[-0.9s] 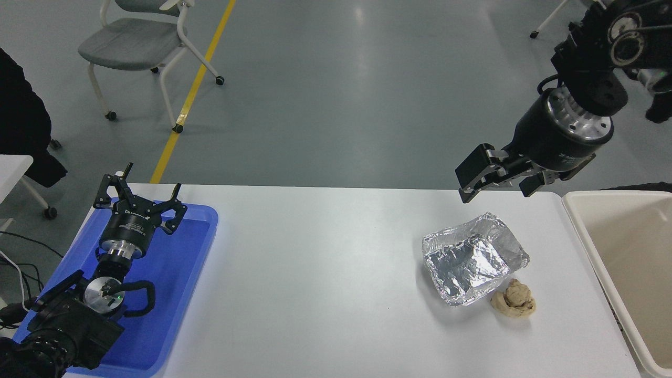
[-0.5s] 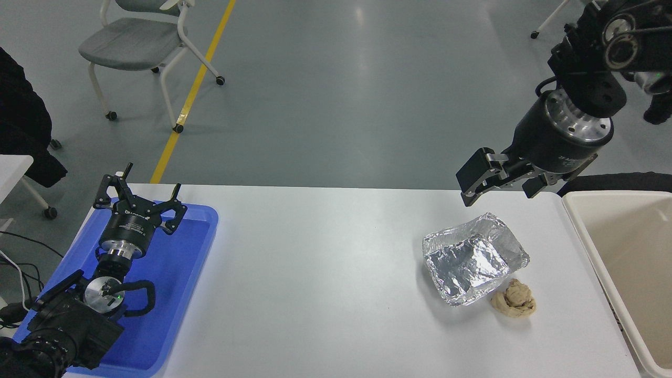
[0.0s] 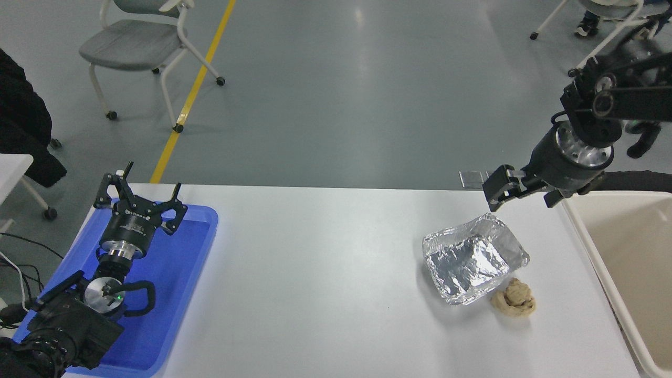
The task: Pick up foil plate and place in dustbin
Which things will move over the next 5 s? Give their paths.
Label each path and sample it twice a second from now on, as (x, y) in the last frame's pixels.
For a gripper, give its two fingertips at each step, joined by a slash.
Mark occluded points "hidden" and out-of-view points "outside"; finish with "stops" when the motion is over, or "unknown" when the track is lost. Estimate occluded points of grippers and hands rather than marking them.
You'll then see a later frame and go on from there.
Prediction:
crinkled silver foil plate: (474, 258) (474, 258) (474, 258) (473, 258) (466, 228) (466, 229) (485, 194) (505, 158) (553, 148) (615, 161) (659, 204)
robot's right gripper: (495, 206)/(548, 201) (500, 197)/(545, 202) (493, 225)/(534, 231) (500, 239)/(517, 242) (508, 241)/(508, 241) (510, 220)/(510, 220) (536, 173)/(536, 173) (561, 122)/(561, 122) (594, 115)/(594, 115) outside outside

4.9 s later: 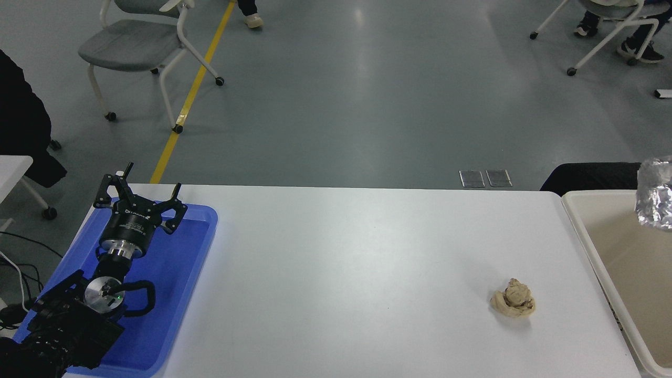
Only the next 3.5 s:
crinkled silver foil plate: (662, 193) (647, 246) (643, 269) hidden hidden hidden hidden hidden
robot's right gripper: outside outside outside outside (586, 189)/(636, 201) (492, 203)/(541, 200) (467, 216)/(518, 205) (492, 223)/(548, 212)

